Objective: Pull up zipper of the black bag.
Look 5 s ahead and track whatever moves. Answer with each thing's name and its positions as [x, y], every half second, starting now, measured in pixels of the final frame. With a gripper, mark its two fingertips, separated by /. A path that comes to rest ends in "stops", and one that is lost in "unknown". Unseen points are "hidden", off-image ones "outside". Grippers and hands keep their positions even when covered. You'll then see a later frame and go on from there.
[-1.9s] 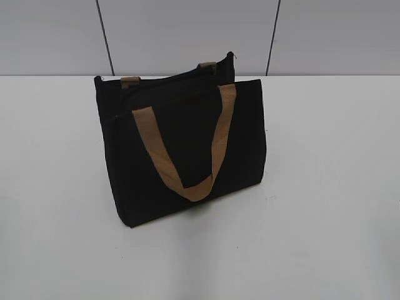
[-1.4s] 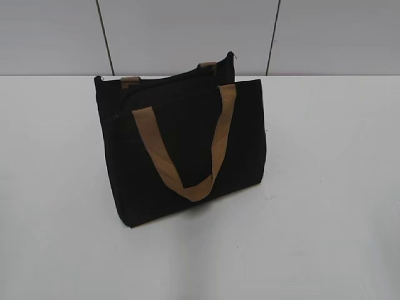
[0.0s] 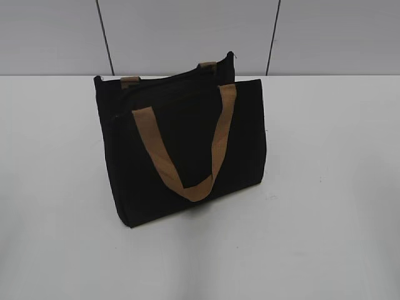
metal zipper pull with ring: hidden hidden hidden hidden hidden hidden hidden [89, 88] [105, 90] [112, 92] [116, 92]
robot's left gripper: outside outside [50, 129]/[68, 151] [93, 161]/[106, 183] [114, 155]/[126, 174] [119, 155]/[121, 159] [102, 142]/[103, 143] [77, 109]/[78, 110] [89, 99]/[90, 101] [89, 99]/[90, 101] [70, 94]/[71, 95]
robot's right gripper: outside outside outside outside outside outside outside [399, 32]/outside [232, 23]/[248, 6] [160, 71]/[171, 47] [147, 84]/[155, 60]

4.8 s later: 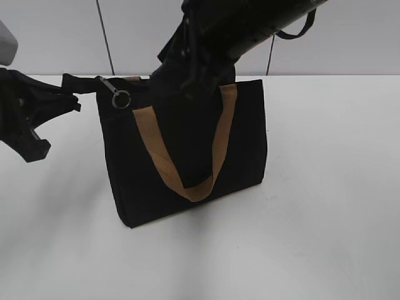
metal zipper pull with ring: [116, 93] [116, 90] [117, 91] [117, 91] [108, 90] [112, 91] [112, 87] [109, 90] [107, 91] [110, 90] [118, 86]
robot's left gripper: [71, 99]/[72, 101] [68, 67]/[69, 69] [74, 64]/[75, 65] [76, 64]/[77, 65] [76, 64]/[77, 65] [73, 64]/[74, 65] [63, 64]/[64, 66] [61, 64]/[62, 66] [61, 64]/[62, 66] [57, 65]/[58, 66] [46, 108]/[47, 110]
robot's right gripper: [154, 87]/[163, 64] [123, 67]/[131, 45] [124, 90]/[130, 74] [124, 95]/[129, 80] [105, 102]/[110, 87] [115, 101]/[118, 91] [117, 95]/[117, 95] [117, 102]/[119, 98] [117, 101]/[119, 95] [118, 96]/[118, 96] [137, 85]/[137, 85]

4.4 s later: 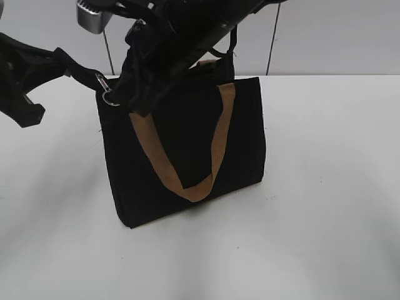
metal zipper pull with ring: [108, 91] [116, 86] [144, 81] [198, 66] [224, 62] [221, 78] stops
robot's left gripper: [60, 65]/[61, 66] [46, 106]/[47, 107] [43, 109]/[44, 110] [38, 109]/[39, 111] [36, 110]/[37, 111] [49, 107]/[55, 114] [64, 93]/[91, 129] [13, 68]/[48, 102] [55, 77]/[82, 110] [13, 156]/[31, 185] outside
robot's right gripper: [118, 97]/[118, 97] [131, 89]/[131, 89] [165, 80]/[165, 80] [218, 64]/[218, 64] [242, 63]/[242, 63] [247, 50]/[257, 42] [265, 51]/[276, 36] [293, 53]/[305, 37] [343, 23]/[359, 4] outside outside

